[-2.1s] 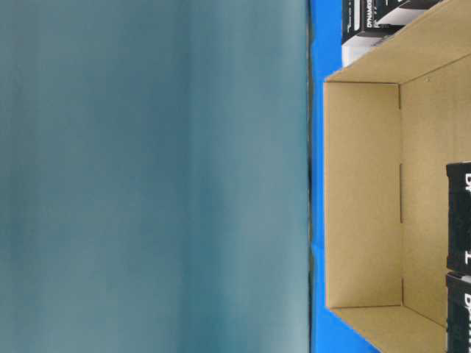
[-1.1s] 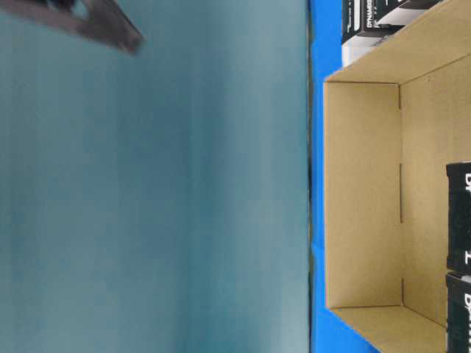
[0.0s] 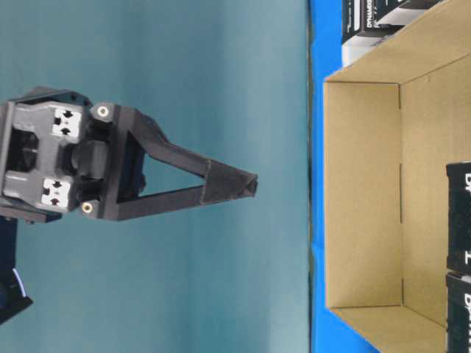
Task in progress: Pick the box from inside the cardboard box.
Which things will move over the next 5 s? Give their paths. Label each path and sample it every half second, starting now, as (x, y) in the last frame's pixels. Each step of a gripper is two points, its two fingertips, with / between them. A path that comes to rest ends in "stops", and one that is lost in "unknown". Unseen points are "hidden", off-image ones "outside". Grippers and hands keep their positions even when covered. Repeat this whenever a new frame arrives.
black Dynamixel box with white label: (465, 218) (465, 218) (465, 218) (465, 218) (463, 214) (460, 207) (453, 202) (433, 202) (419, 201) stops
robot's right gripper: (238, 202)/(238, 202) (268, 235)/(275, 218) (387, 253)/(379, 223) (453, 262)/(431, 229) outside/(447, 233) outside/(452, 216) (437, 231)/(417, 202) (394, 224)/(378, 201) (371, 232)/(359, 210) (181, 252)/(207, 237) (81, 207)/(126, 206)

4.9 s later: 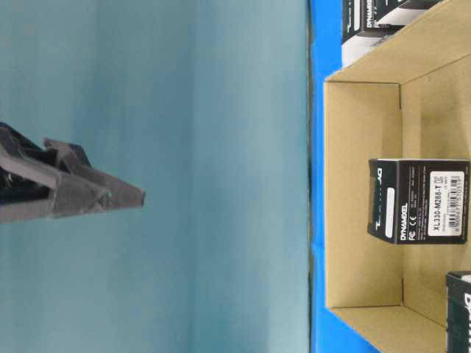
black Dynamixel box with white label: (419, 201) (419, 201) (419, 201) (419, 201) (416, 201) (399, 201) (382, 201) (201, 157) (98, 98) (77, 15) hidden
robot's right gripper: (82, 216)/(129, 215) (145, 210)/(172, 206) (330, 211)/(316, 201) (381, 220)/(353, 208) (420, 226)/(384, 211) (435, 221)/(404, 211) (396, 219)/(376, 211) (160, 177)/(175, 180) (87, 111)/(115, 126) outside/(104, 25) outside

